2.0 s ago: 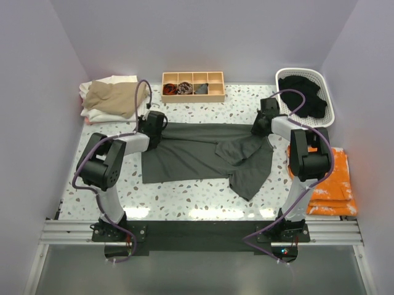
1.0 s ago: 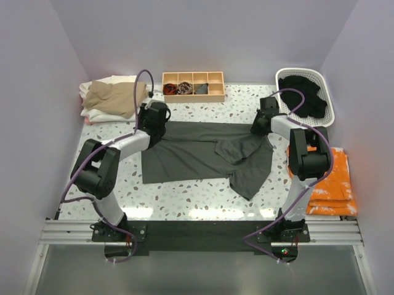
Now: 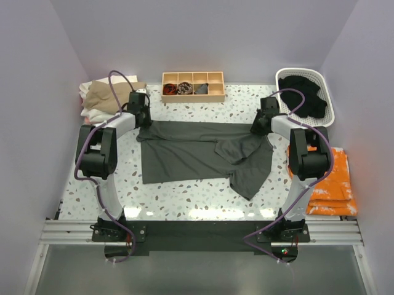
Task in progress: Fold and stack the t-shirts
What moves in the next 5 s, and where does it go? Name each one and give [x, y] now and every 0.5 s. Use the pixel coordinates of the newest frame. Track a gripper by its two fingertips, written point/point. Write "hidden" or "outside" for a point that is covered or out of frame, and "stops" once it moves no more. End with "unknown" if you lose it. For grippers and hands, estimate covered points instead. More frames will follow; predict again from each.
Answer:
robot's left gripper: [143, 123]/[148, 122] [145, 126]/[146, 126] [137, 125]/[137, 125] [125, 122]/[144, 120] [156, 126]/[173, 125] [161, 154]/[179, 154] [147, 177]/[167, 173] [142, 182]/[162, 176] [140, 186]/[160, 180] [139, 184]/[158, 178] [150, 181]/[150, 181]
robot's right gripper: [251, 131]/[254, 132] [251, 131]/[254, 132] [251, 130]/[254, 131] [249, 130]/[252, 131] [249, 133]/[255, 134] [250, 162]/[260, 164] [250, 190]/[260, 194] [249, 197]/[259, 201] [248, 198]/[258, 203] [243, 193]/[252, 198] [248, 195]/[248, 195]

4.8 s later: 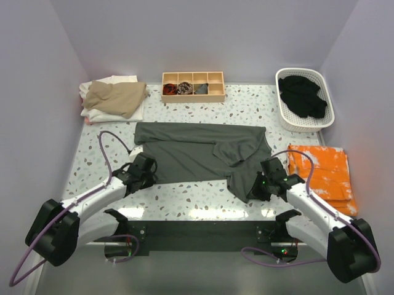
dark grey t-shirt: [207, 155] [206, 153] [204, 149] [202, 146] [202, 145] [201, 144] [201, 144] [201, 144] [204, 153] [204, 161] [201, 165]
robot's left gripper: [150, 181]/[150, 181] [150, 172]/[150, 172] [146, 169]/[146, 169] [140, 163]/[140, 163] [146, 149]/[146, 149] [132, 144]/[152, 140] [144, 134]/[163, 131] [159, 128]/[176, 125] [176, 155]/[193, 156] [185, 202]/[200, 205] [190, 137]/[209, 141]
robot's right gripper: [247, 196]/[248, 197] [253, 181]/[253, 181] [258, 166]/[259, 166] [258, 151]/[258, 151] [253, 138]/[253, 138] [252, 127]/[266, 129] [238, 134]/[252, 137] [238, 143]/[250, 146] [235, 133]/[248, 136] [213, 113]/[224, 115] [229, 101]/[243, 103]

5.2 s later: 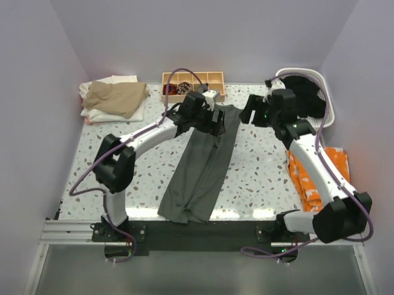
dark grey t-shirt: [201, 165] [201, 164] [200, 159] [200, 159] [208, 161] stops
robot's left gripper: [209, 126]/[225, 132] [219, 122]/[231, 127] [209, 113]/[221, 117] [206, 113]/[218, 117] [201, 113]/[212, 117] [201, 111]/[213, 114] [184, 112]/[199, 116] [180, 163]/[196, 167] [178, 196]/[193, 200] [189, 212]/[202, 217] [192, 216]/[203, 219]
robot's right gripper: [240, 115]/[256, 117] [229, 167]/[242, 168] [200, 199]/[213, 195] [196, 203]/[209, 199] [216, 206]/[231, 205] [226, 200]/[243, 198] [205, 199]/[220, 195] [216, 203]/[232, 199] [234, 202]/[253, 202] [236, 209]/[253, 210] [229, 205]/[242, 207]

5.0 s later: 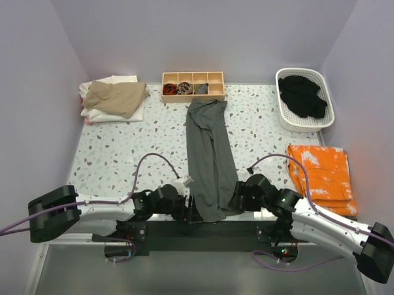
dark grey t-shirt: [211, 162] [211, 162] [212, 162] [214, 166] [212, 155] [214, 148] [214, 146] [214, 146] [214, 146] [214, 145] [209, 140]
robot's left gripper: [193, 217]/[202, 220] [196, 219]/[200, 220] [197, 218]/[197, 218] [191, 220]/[191, 220] [206, 190]/[206, 190] [200, 164]/[200, 164] [195, 154]/[195, 154] [183, 138]/[202, 140] [206, 155]/[219, 157] [205, 153]/[219, 156] [198, 147]/[213, 151]
robot's right gripper: [229, 206]/[242, 207] [233, 210]/[241, 211] [235, 213]/[235, 213] [238, 216]/[238, 216] [234, 189]/[234, 189] [235, 165]/[236, 165] [230, 152]/[234, 151] [227, 139]/[239, 137] [220, 160]/[230, 159] [219, 157]/[230, 156] [225, 149]/[236, 148]

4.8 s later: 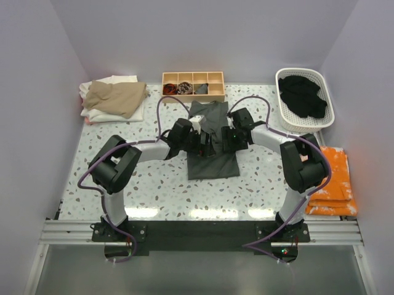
dark grey t-shirt: [212, 141] [207, 138] [207, 138] [207, 139] [207, 139] [207, 140] [206, 140] [208, 145] [209, 161] [210, 165] [209, 155]
robot's left gripper: [199, 149]/[215, 152] [191, 145]/[207, 150] [178, 156]/[195, 160] [180, 166]/[193, 168] [183, 169]/[187, 169] [175, 168]/[191, 172] [185, 172]/[188, 173] [189, 176]/[189, 176] [189, 200]/[189, 200] [189, 196]/[189, 196] [193, 173]/[193, 173]
robot's right gripper: [224, 150]/[235, 149] [230, 145]/[241, 145] [228, 165]/[239, 165] [226, 168]/[230, 168] [229, 169]/[234, 170] [226, 172]/[236, 174] [222, 170]/[229, 172] [224, 175]/[224, 175] [234, 191]/[234, 191] [237, 196]/[237, 196] [236, 170]/[236, 170]

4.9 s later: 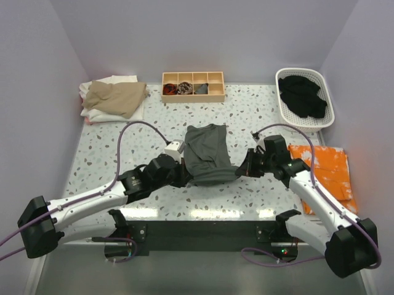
dark grey t-shirt: [209, 155] [207, 150] [207, 140] [205, 128] [201, 122] [197, 120] [196, 120] [196, 120] [197, 119] [199, 129] [200, 149]
robot's left gripper: [192, 176]/[192, 176] [186, 150]/[186, 150] [189, 129]/[189, 129] [186, 118]/[186, 118] [178, 111]/[178, 111] [173, 110]/[173, 110] [155, 105]/[172, 102] [174, 104]/[189, 104] [185, 119]/[198, 119] [187, 127]/[201, 127] [184, 153]/[199, 154]
robot's right gripper: [236, 172]/[237, 172] [230, 149]/[230, 149] [223, 130]/[223, 130] [224, 113]/[224, 113] [216, 96]/[216, 96] [211, 101]/[212, 101] [211, 95]/[219, 97] [212, 96]/[217, 96] [197, 122]/[202, 122] [200, 132]/[206, 131] [203, 165]/[210, 163]

